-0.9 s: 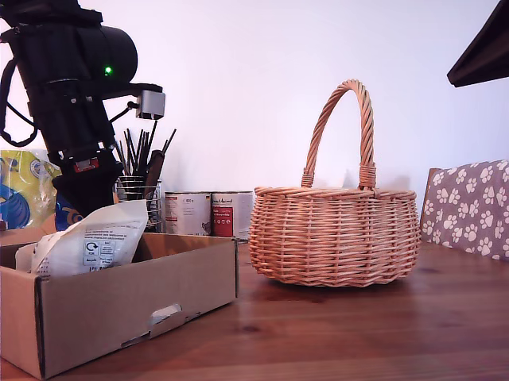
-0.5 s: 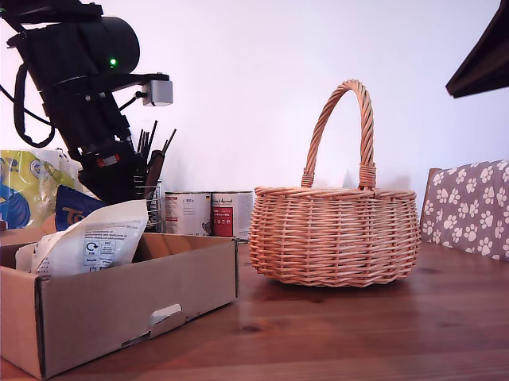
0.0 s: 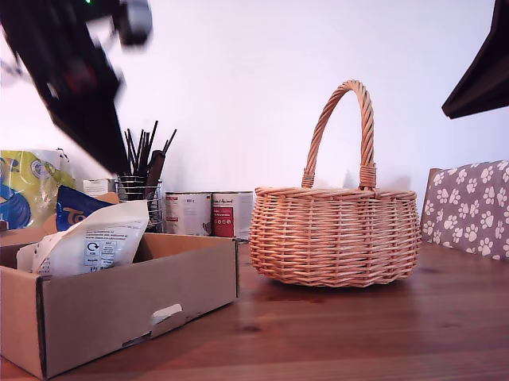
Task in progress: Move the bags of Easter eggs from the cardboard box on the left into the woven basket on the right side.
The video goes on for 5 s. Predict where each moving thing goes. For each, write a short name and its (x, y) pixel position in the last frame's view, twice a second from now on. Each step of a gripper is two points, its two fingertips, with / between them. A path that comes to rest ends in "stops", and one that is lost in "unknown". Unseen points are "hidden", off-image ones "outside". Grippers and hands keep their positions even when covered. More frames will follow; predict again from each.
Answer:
white bag of Easter eggs: (92, 256) (92, 256) (91, 256) (90, 257) (110, 218) (142, 153) (187, 106) (278, 127) (296, 157) (307, 205) (309, 206)
left gripper: (126, 176)/(130, 171) (97, 220)/(106, 214) (94, 256)/(103, 247) (92, 291)/(100, 280) (115, 257)/(122, 246) (156, 175)/(161, 166) (207, 114)/(209, 106) (294, 133)/(291, 129) (320, 139)/(312, 136) (335, 144)/(321, 141) (275, 109)/(269, 110)
right gripper: (445, 112)/(449, 116) (443, 123)/(447, 127) (444, 125)/(448, 129) (445, 127)/(449, 131) stops

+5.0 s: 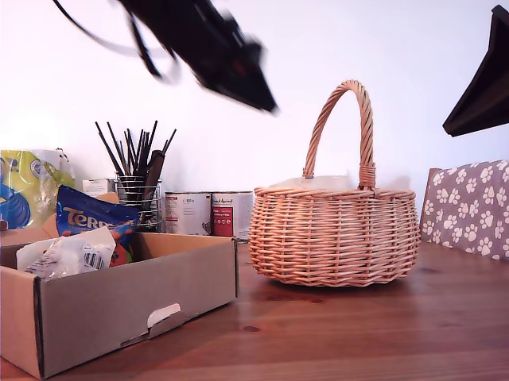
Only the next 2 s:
left gripper: (275, 109)/(269, 110) (175, 127)/(173, 131) (123, 136)/(126, 137) (100, 140)/(105, 140) (95, 142)/(99, 141)

